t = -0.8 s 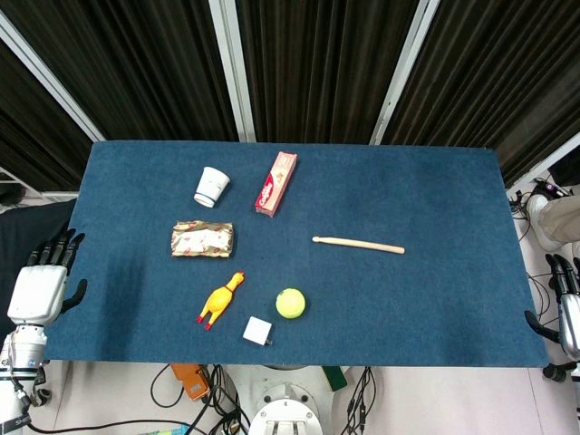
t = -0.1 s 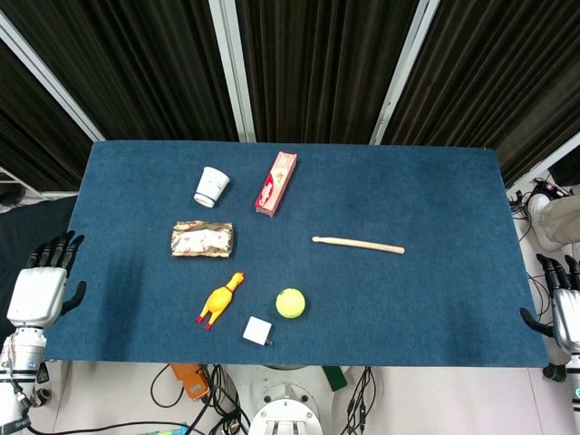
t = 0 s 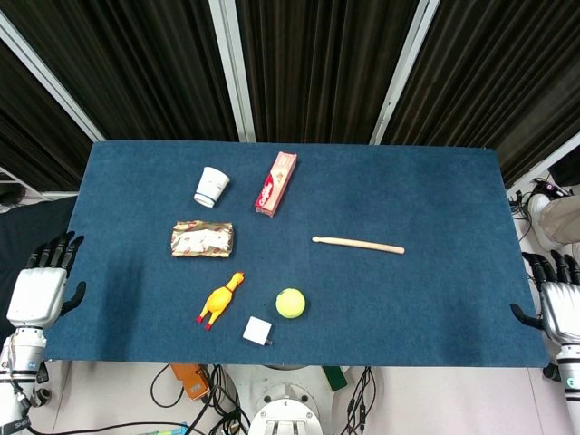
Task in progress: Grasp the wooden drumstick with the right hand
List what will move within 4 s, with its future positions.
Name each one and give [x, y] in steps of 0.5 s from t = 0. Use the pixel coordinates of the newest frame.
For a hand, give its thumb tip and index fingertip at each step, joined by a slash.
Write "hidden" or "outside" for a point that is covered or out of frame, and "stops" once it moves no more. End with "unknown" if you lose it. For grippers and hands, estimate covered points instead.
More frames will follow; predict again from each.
right hand: [512, 304]/[523, 253] [434, 264]/[425, 225] [376, 258]/[368, 227] [358, 251]/[353, 227] [353, 250]/[350, 232] [351, 250]/[349, 235] [349, 249]/[347, 236] [348, 249]/[346, 237] [349, 241]/[346, 229]

